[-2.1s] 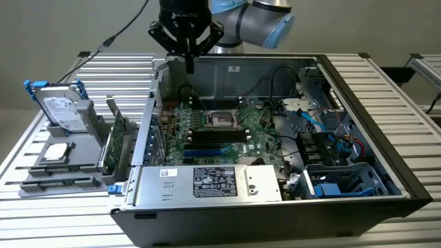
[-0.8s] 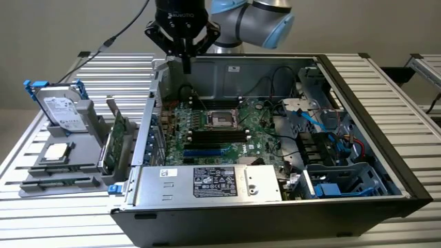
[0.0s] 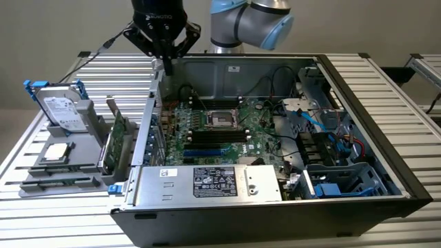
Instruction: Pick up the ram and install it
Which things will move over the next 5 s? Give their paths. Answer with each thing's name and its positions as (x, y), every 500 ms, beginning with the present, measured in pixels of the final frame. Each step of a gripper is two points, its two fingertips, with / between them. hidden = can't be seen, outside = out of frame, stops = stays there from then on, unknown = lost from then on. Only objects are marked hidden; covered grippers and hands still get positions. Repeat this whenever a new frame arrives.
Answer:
gripper: (170, 72)/(170, 72) (159, 74)/(158, 74) (149, 77)/(148, 77) (139, 80)/(138, 80) (127, 85)/(126, 85) (104, 97)/(104, 97) (95, 100)/(95, 100) (87, 104)/(86, 104) (78, 107)/(77, 107) (71, 110)/(70, 110) (65, 114)/(65, 114)

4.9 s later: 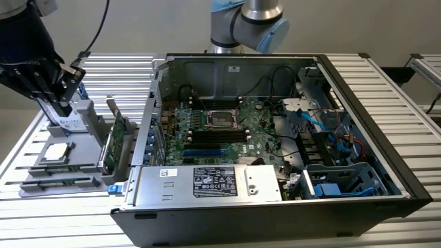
gripper: (66, 113)/(66, 113) (60, 116)/(60, 116) (54, 120)/(54, 120) (49, 122)/(48, 122) (43, 125)/(43, 125) (39, 127)/(39, 127) (36, 129)/(35, 129) stops

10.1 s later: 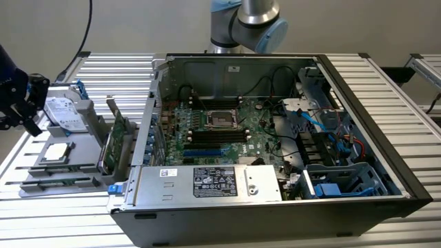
gripper: (36, 133)/(35, 133) (37, 133)/(36, 134) (37, 135)/(37, 135) (38, 136)/(38, 136) (39, 137)/(38, 137) (39, 138)/(39, 138) (40, 139)/(40, 140) (41, 141)/(41, 141) (41, 141)/(41, 142) (42, 140)/(40, 143) (43, 138)/(40, 147)

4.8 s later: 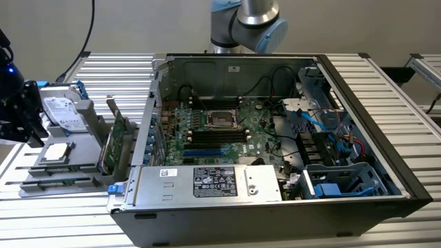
gripper: (42, 139)/(40, 145) (44, 140)/(41, 148) (47, 143)/(43, 151) (49, 146)/(45, 154) (51, 149)/(47, 157) (52, 152)/(48, 160) (53, 156)/(49, 164) (54, 161)/(50, 169) (55, 165)/(52, 174) (59, 168)/(56, 176) (61, 170)/(58, 179)

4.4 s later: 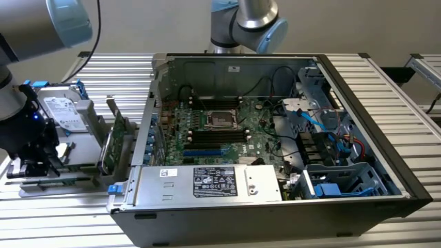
gripper: (58, 167)/(55, 176) (60, 170)/(57, 178) (62, 172)/(59, 181) (63, 175)/(60, 183) (65, 177)/(62, 186) (66, 178)/(64, 187) (66, 178)/(64, 187) (66, 180)/(64, 185) stops

